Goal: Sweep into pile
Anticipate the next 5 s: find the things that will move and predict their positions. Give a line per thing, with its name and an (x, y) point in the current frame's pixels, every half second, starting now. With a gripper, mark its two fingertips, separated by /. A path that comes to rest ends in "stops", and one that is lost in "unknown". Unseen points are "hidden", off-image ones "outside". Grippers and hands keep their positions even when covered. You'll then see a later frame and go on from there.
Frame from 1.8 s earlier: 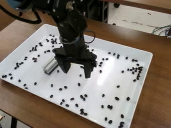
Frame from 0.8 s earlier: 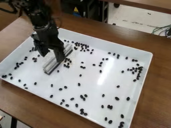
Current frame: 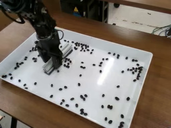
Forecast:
silver aluminium bar: (58, 59) (58, 54) (44, 49) (34, 46) (34, 47) (55, 52) (90, 64) (111, 80) (84, 66) (44, 59) (32, 60)
black beans: (78, 69) (78, 69) (78, 69) (78, 69) (78, 69) (80, 70) (90, 74) (99, 79) (101, 80) stops
black robot gripper: (46, 63)/(56, 68) (47, 58)/(55, 64) (33, 53)/(42, 58) (24, 50)/(32, 55) (25, 52)/(33, 57) (45, 57)/(53, 62) (80, 68)/(88, 75) (100, 86)/(109, 93) (75, 72)/(84, 77) (34, 64)/(43, 70) (22, 66)/(30, 71)

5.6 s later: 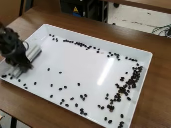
silver aluminium bar: (27, 62) (60, 73) (91, 83) (100, 86) (74, 80) (35, 64) (28, 63) (39, 50) (47, 46) (62, 48) (89, 59)
black beans: (102, 80) (103, 81) (105, 82) (107, 82) (107, 82) (107, 82) (107, 82) (107, 82) (107, 82) (108, 83) (110, 84)
black robot gripper: (17, 67)/(25, 72) (49, 78)/(57, 84) (80, 90)/(88, 96) (88, 93)/(97, 99) (63, 86)/(71, 92) (29, 75)/(39, 76) (24, 75)/(35, 72) (32, 59)/(42, 60) (38, 53)/(47, 56) (53, 55)/(61, 59) (79, 65)/(86, 70)

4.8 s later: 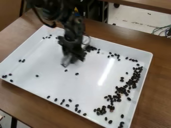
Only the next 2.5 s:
silver aluminium bar: (73, 52) (106, 68) (97, 74) (78, 66) (62, 63) (50, 64)
black beans: (108, 83) (112, 85) (113, 86) stops
black robot gripper: (65, 59)/(73, 63) (94, 73)/(101, 80) (85, 80)/(93, 87) (68, 73)/(78, 78) (52, 71)/(62, 74) (40, 71)/(50, 75)

